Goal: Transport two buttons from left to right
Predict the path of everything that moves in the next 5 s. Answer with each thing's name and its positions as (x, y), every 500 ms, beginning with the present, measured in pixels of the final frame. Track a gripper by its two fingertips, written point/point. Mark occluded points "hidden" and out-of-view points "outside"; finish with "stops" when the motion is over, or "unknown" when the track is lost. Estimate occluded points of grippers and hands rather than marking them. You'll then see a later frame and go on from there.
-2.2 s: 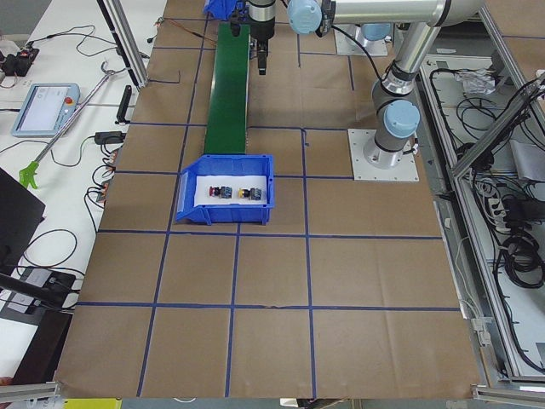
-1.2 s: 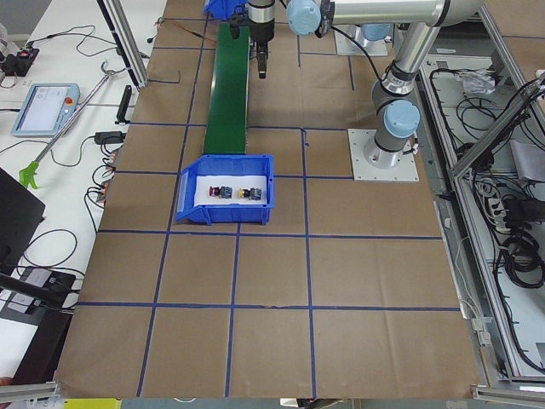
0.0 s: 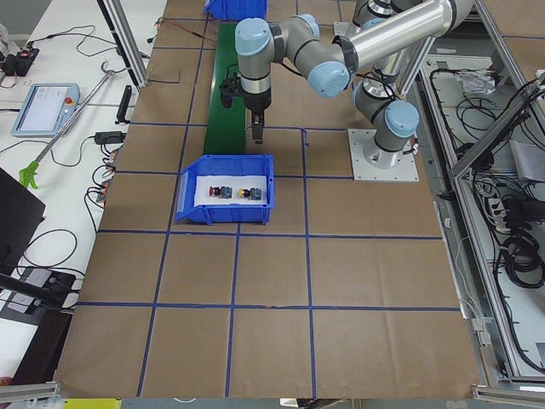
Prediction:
yellow-capped push button: (250, 194) (250, 194) (250, 194) (250, 194) (250, 194) (249, 194) (248, 193) (246, 192) (239, 177) (230, 157) (229, 144)
robot's left gripper: (259, 139)/(260, 118) (257, 168)/(259, 145) (251, 179)/(255, 157) (249, 188)/(253, 166) (248, 198)/(251, 177) (247, 203)/(251, 183) (249, 203)/(251, 186) (247, 199)/(249, 189) (241, 184)/(243, 173) (227, 156)/(229, 146) (224, 121)/(226, 112)

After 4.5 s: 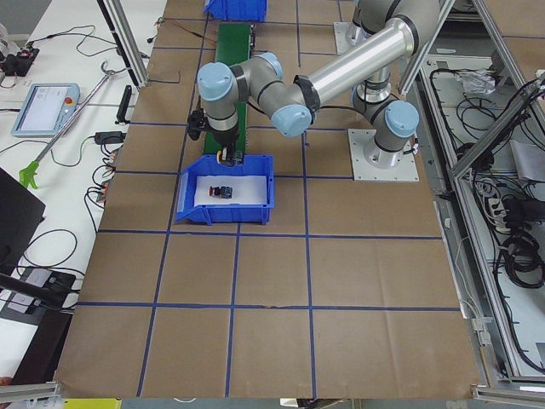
yellow-capped push button: (230, 157) (229, 144) (228, 131) (228, 126) (228, 125) (229, 123) (230, 118) (230, 113) (230, 109) (231, 105) (231, 101)
robot's left gripper: (227, 156)/(229, 146) (224, 121)/(226, 112) (228, 128)/(229, 120) (229, 133)/(230, 124) (222, 126)/(224, 109) (223, 106)/(225, 89) (221, 121)/(223, 103) (219, 155)/(225, 135) (219, 177)/(225, 155) (220, 190)/(226, 169) (226, 198)/(231, 177)

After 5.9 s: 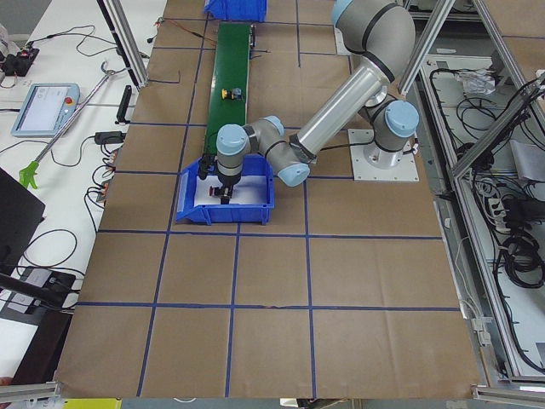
yellow-capped push button: (232, 94) (232, 90) (232, 86) (232, 82) hidden hidden hidden hidden hidden hidden hidden
red-capped push button: (221, 192) (221, 192) (218, 190) (213, 188) (214, 170) (216, 149) (215, 126) (219, 118) (223, 119) (224, 128) (225, 132)
robot's left gripper: (226, 203)/(230, 183) (225, 200)/(228, 185) (222, 195)/(224, 186) (214, 192)/(217, 183) (216, 171)/(219, 162) (219, 145)/(220, 136) (223, 112)/(223, 104) (226, 119)/(226, 111) (226, 125)/(227, 117) (227, 131)/(228, 123) (227, 136)/(228, 126)

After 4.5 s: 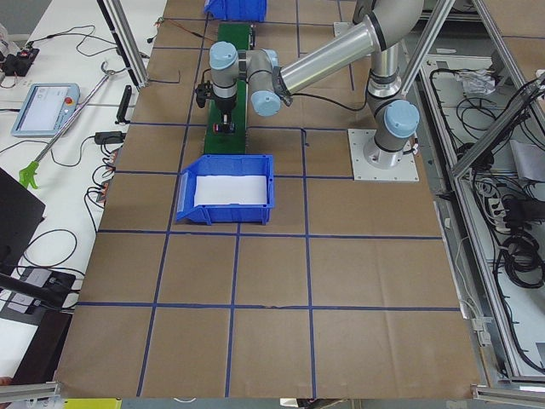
red-capped push button: (224, 128) (225, 131) (225, 130) (225, 125) (226, 121) (226, 117) (227, 112) (227, 108) (227, 104) (227, 100) (227, 96)
robot's left gripper: (227, 131)/(228, 123) (227, 135)/(228, 126) (226, 135)/(227, 117) (233, 117)/(234, 99) (247, 87)/(249, 70) (255, 78)/(256, 62) stops
robot's right gripper: outside outside outside outside outside (237, 7)/outside (232, 21)/(234, 8) (234, 34)/(236, 22) (236, 40)/(238, 29) (239, 37)/(240, 32) (237, 5)/outside

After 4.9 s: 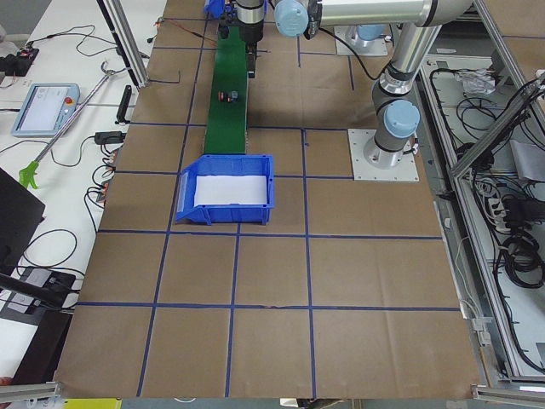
red-capped push button: (227, 96) (228, 93) (229, 90) (229, 87) (229, 83) (230, 79) (230, 75) (230, 72) (230, 69) (230, 65) (231, 61)
robot's right gripper: (237, 12)/(239, 6) outside outside outside (253, 0)/outside (255, 2)/outside (255, 2)/outside outside outside outside outside

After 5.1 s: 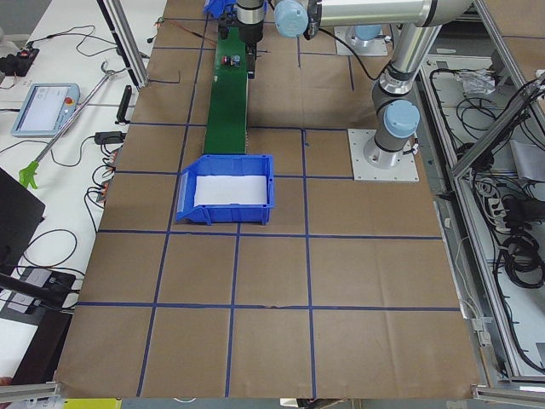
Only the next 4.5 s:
red-capped push button: (231, 60) (231, 57) (232, 53) (232, 50) (232, 48) (232, 43) (232, 40) (232, 37) stops
robot's right gripper: outside outside outside outside (232, 1)/outside (231, 12)/(233, 1) (229, 25)/(231, 14) (228, 36)/(230, 25) (232, 42)/(234, 33) (236, 36)/(237, 31)

